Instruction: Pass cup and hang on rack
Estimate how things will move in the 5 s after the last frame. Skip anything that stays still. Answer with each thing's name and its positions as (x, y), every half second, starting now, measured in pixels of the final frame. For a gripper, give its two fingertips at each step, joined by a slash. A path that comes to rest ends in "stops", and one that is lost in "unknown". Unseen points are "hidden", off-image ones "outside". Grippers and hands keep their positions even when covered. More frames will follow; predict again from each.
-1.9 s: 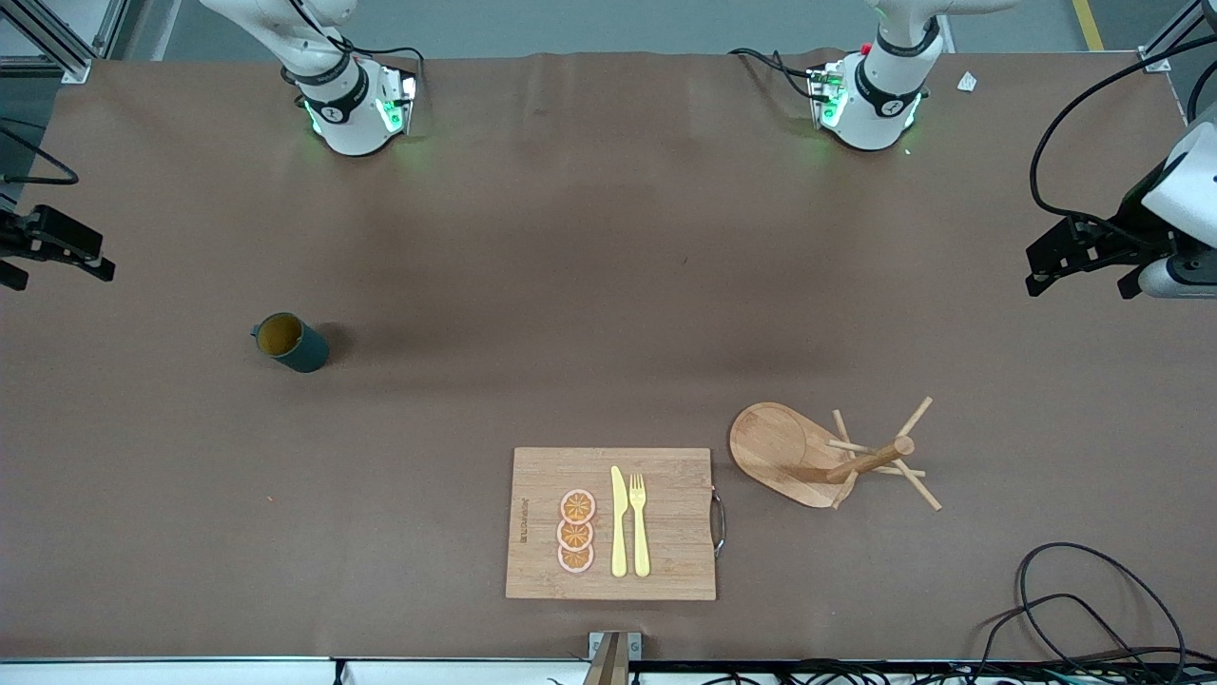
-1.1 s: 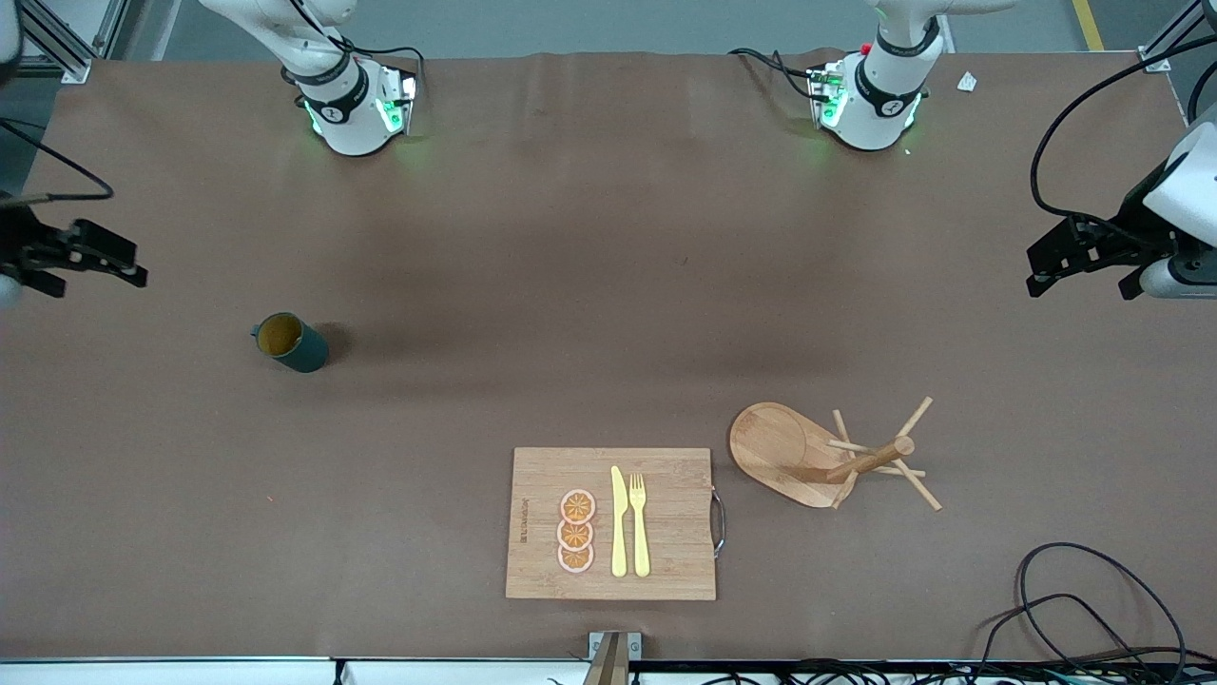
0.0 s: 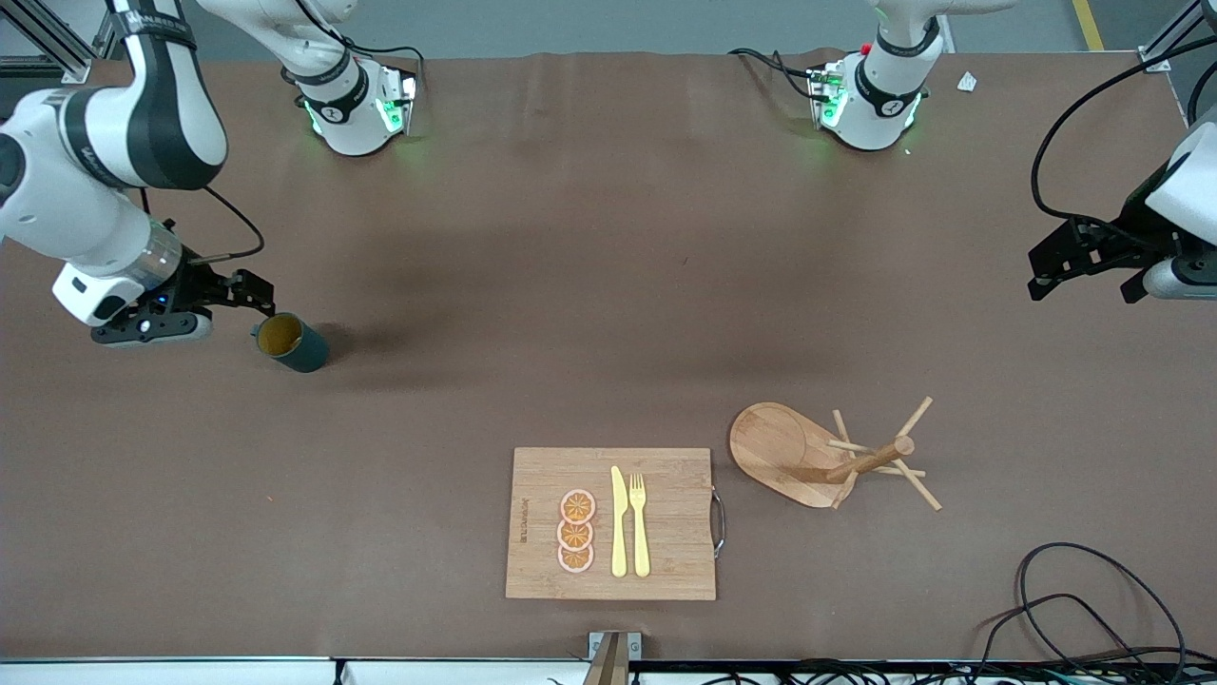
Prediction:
dark teal cup: (291, 342) (291, 342) (291, 342) (293, 342) (296, 343) (298, 344) (340, 328) (430, 294) (530, 268) (598, 277) (620, 283)
robot's right gripper: (210, 317)/(268, 310) (231, 327)/(287, 322) (252, 330)/(305, 324) (271, 335)/(321, 330) (294, 336)/(319, 334) (304, 336)/(305, 336) (321, 325)/(322, 325) (403, 292)/(405, 292) (549, 255)/(551, 256) (624, 274)/(626, 274) (638, 279)/(640, 280)

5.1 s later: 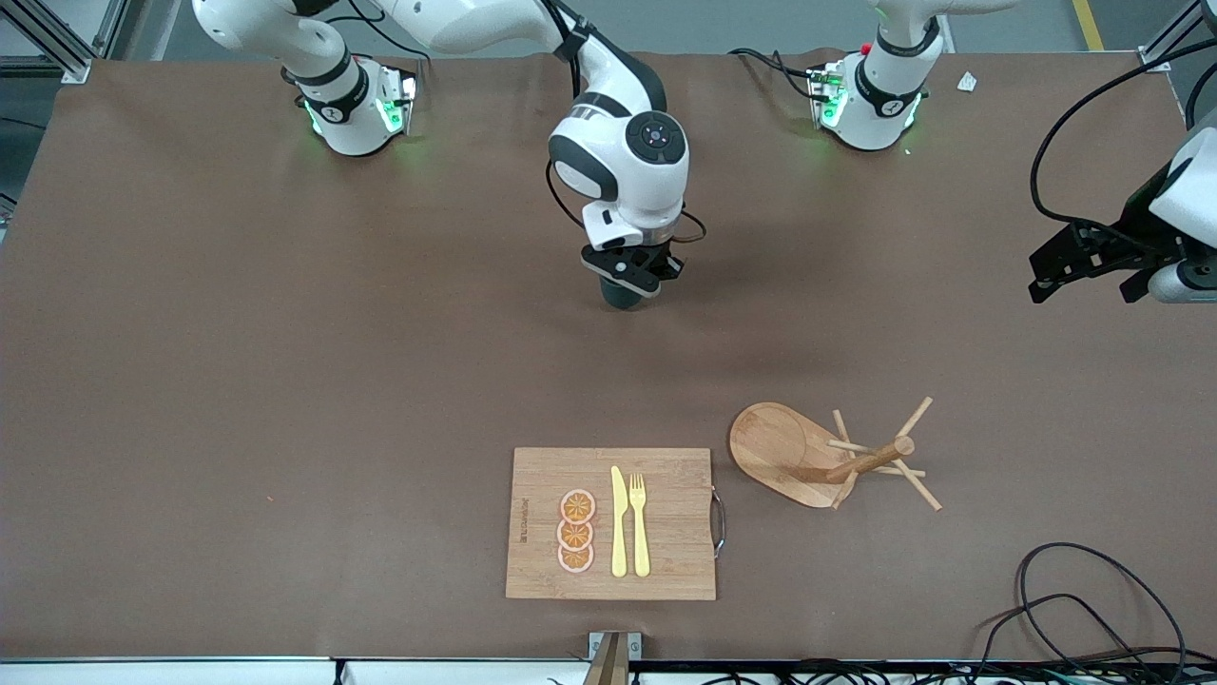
robot's left gripper: (1037, 297)/(1121, 297) (1032, 300)/(1115, 298) (976, 300)/(1051, 286) (902, 288)/(973, 268) (808, 270)/(875, 241) (680, 266)/(738, 231) (609, 277)/(653, 244) (592, 288)/(632, 258) stops
robot's right gripper: (640, 279)/(641, 280) (643, 286)/(644, 287) (635, 282)/(656, 294) (603, 271)/(648, 298) (500, 266)/(561, 286) (323, 288)/(396, 296) (139, 310)/(220, 312) (23, 299)/(107, 296) (44, 283)/(128, 275) (79, 263)/(159, 256) (80, 259)/(159, 252)

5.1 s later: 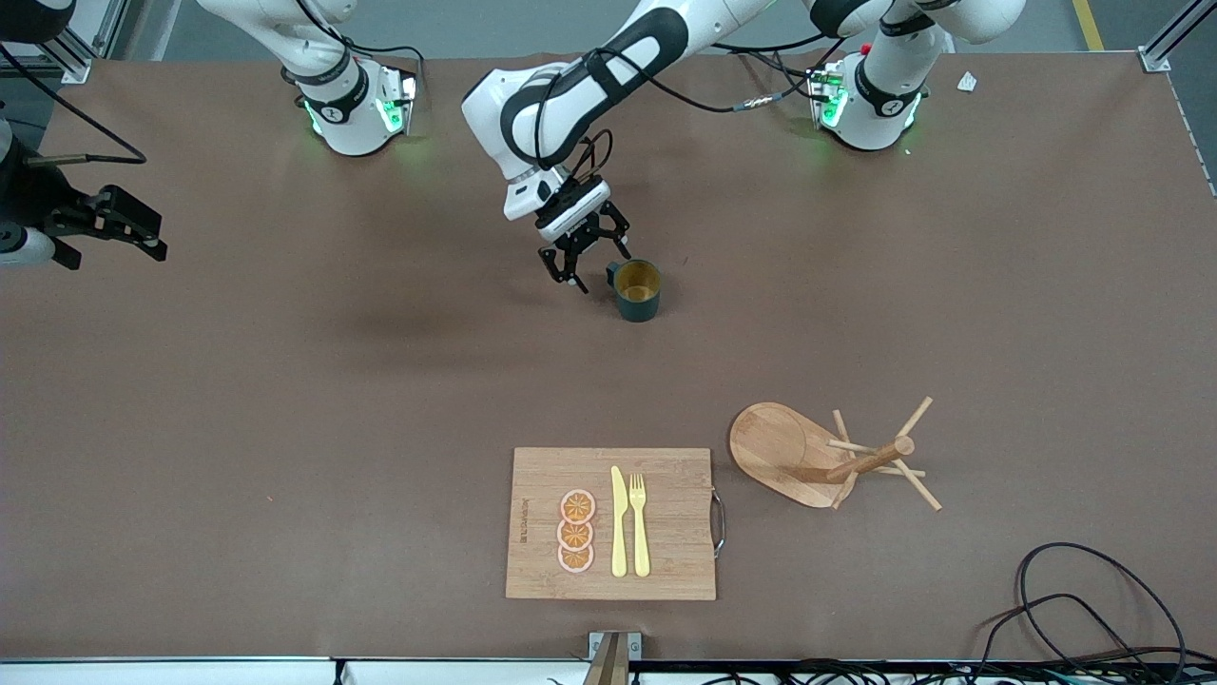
dark teal cup: (637, 291) (637, 291) (637, 292) (638, 297) (639, 301) (648, 310) (662, 326) (675, 349) (697, 376) (759, 413) (798, 432)
robot's left gripper: (587, 290)/(626, 259) (593, 292)/(628, 260) (600, 298)/(633, 266) (606, 299)/(632, 273) (616, 295)/(628, 283) (615, 306)/(623, 297) (634, 304)/(642, 293) (648, 324)/(655, 312) (689, 357)/(694, 344) (760, 395)/(762, 383) (806, 413)/(807, 402)

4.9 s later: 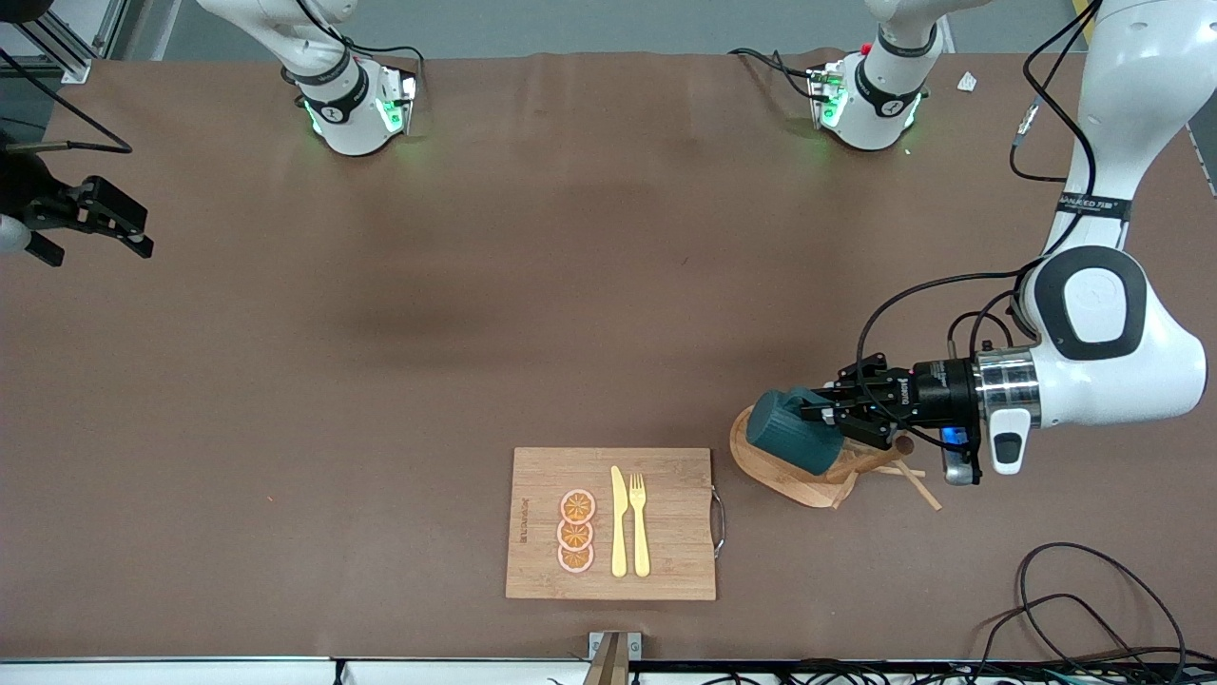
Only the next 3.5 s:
dark teal cup: (795, 432) (817, 435) (835, 442) stops
robot's left gripper: (802, 412)/(802, 400) (833, 419)/(833, 408) (847, 427)/(847, 411) (878, 444)/(871, 394) (905, 399)/(927, 362) (941, 357)/(998, 342) (996, 294)/(1075, 291) (1019, 249)/(1105, 249)

